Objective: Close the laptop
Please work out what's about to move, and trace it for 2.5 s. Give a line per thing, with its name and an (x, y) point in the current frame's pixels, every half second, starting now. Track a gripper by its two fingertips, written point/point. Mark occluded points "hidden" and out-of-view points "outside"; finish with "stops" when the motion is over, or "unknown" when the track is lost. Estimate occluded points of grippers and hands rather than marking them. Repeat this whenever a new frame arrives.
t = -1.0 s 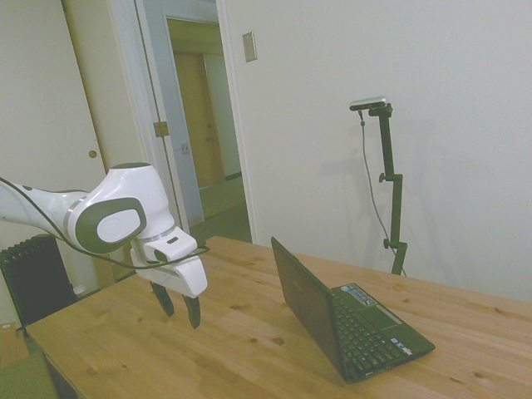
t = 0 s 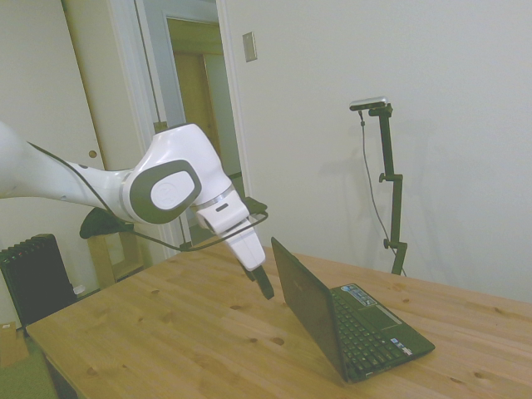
black laptop: (343, 321) (343, 321) (343, 321) (344, 321) (349, 320) (357, 323)
gripper: (268, 291)/(254, 275) (292, 293)/(277, 276) (291, 286)/(281, 274) (300, 282)/(294, 275) (330, 282)/(329, 281) (374, 313)/(374, 313)

